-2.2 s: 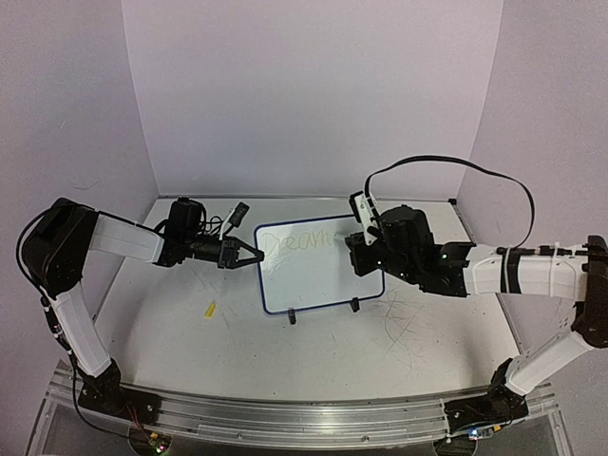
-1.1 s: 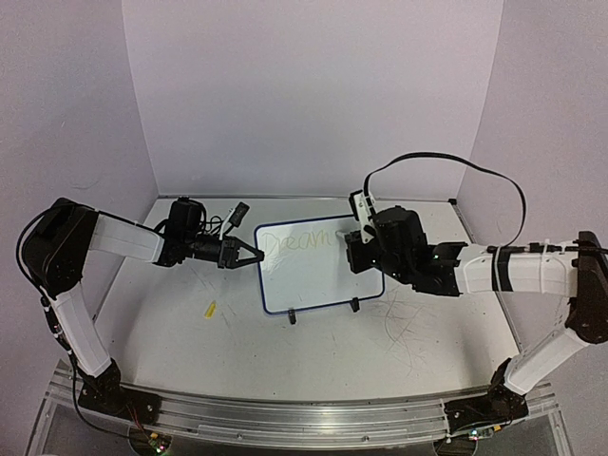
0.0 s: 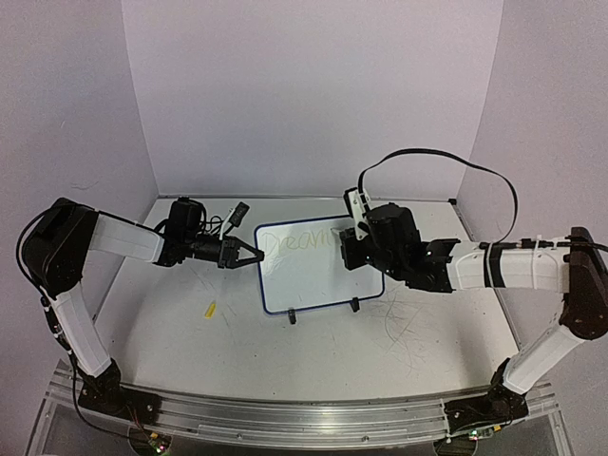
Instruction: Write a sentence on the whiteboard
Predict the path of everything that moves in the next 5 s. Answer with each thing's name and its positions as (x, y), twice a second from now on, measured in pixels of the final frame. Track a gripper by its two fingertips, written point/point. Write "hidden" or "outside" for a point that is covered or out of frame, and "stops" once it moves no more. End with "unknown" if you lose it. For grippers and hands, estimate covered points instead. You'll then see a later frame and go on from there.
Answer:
white marker pen: (343, 235) (344, 238) (349, 242) (350, 247) (356, 239) (364, 222) (299, 284) (293, 281) (286, 279) stops
right gripper: (340, 236)/(342, 232) (341, 239)/(343, 235) (346, 243)/(348, 239) (347, 248)/(349, 244) (353, 240)/(355, 236) (362, 224)/(364, 219) (296, 286)/(298, 281) (290, 283)/(292, 279) (284, 280)/(285, 277) stops

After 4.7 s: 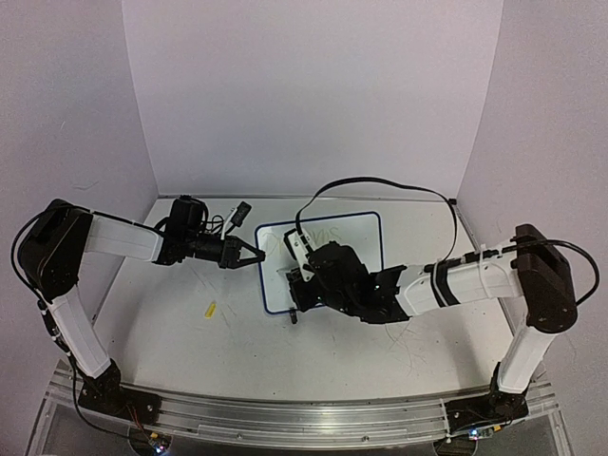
white marker pen: (289, 276) (284, 282) (289, 277) (295, 274) (294, 274) (292, 277) (295, 285) (298, 286) (296, 279) (297, 272) (302, 266)
right gripper: (286, 276)/(288, 273) (281, 283)/(283, 279) (286, 278)/(288, 274) (292, 275)/(294, 271) (291, 275)/(293, 271) (289, 278)/(291, 275) (292, 286)/(294, 283) (295, 287)/(297, 283) (293, 280)/(295, 276) (294, 273)/(296, 269) (299, 267)/(301, 263)

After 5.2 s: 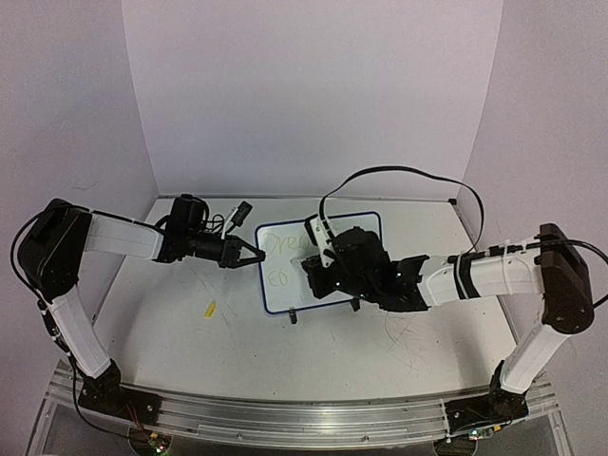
white marker pen: (304, 264) (300, 270) (300, 273) (302, 283) (301, 283) (300, 278) (302, 271) (305, 266) (309, 271) (312, 280) (313, 279)
right gripper: (301, 265)/(303, 261) (297, 271)/(299, 267) (297, 274)/(299, 271) (299, 284)/(301, 280) (298, 284)/(300, 280) (297, 279)/(299, 276) (299, 271)/(301, 268) (302, 267)/(304, 263) (306, 272)/(308, 268) (309, 281)/(311, 277) (310, 280)/(312, 276)

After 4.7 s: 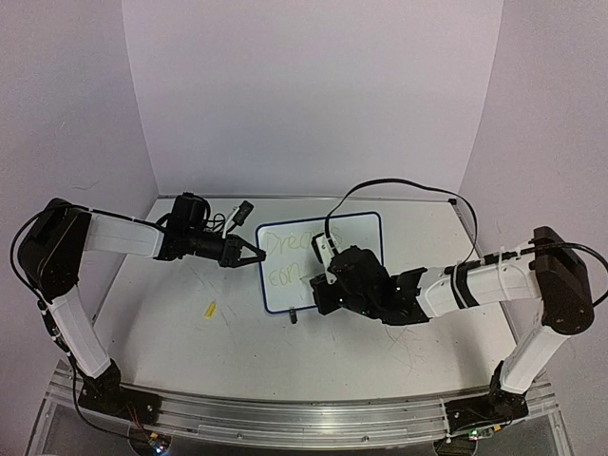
white marker pen: (313, 282) (313, 277) (313, 272) (314, 269) (319, 274) (325, 270) (329, 262) (327, 271) (327, 272) (325, 273) (322, 275)
right gripper: (310, 283)/(312, 279) (310, 278)/(312, 274) (310, 272)/(312, 268) (312, 269)/(314, 265) (316, 275)/(318, 271) (322, 271)/(324, 267) (327, 264)/(329, 259) (324, 273)/(326, 269) (324, 273)/(326, 269) (322, 274)/(324, 270) (319, 276)/(321, 272)

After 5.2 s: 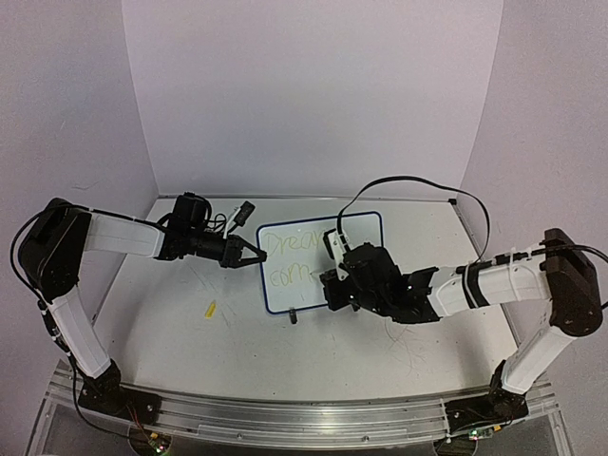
white marker pen: (322, 277) (328, 276) (331, 272) (326, 269) (326, 275) (327, 281) (345, 244) (342, 261) (344, 263) (345, 264) (343, 259)
right gripper: (319, 278)/(321, 275) (325, 276)/(327, 272) (328, 272)/(330, 268) (323, 269)/(325, 265) (323, 275)/(325, 271) (324, 282)/(326, 278) (343, 246)/(345, 241) (339, 263)/(341, 258) (341, 265)/(343, 260) (342, 265)/(344, 261) (340, 260)/(342, 256)

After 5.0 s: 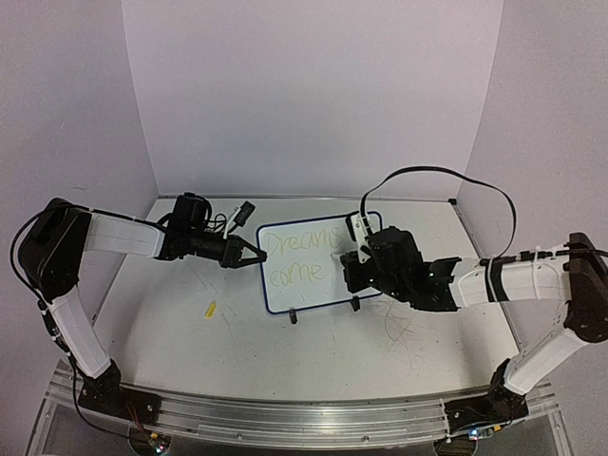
white marker pen: (343, 259) (341, 258) (344, 279) (344, 260) (337, 266) (346, 263) (347, 266) (347, 270) (348, 267) stops
right gripper: (340, 260)/(342, 256) (339, 259)/(341, 256) (341, 279)/(343, 276) (341, 261)/(343, 258) (334, 267)/(336, 263) (343, 264)/(345, 260) (344, 267)/(346, 263) (344, 272)/(346, 268) (345, 268)/(347, 264) stops

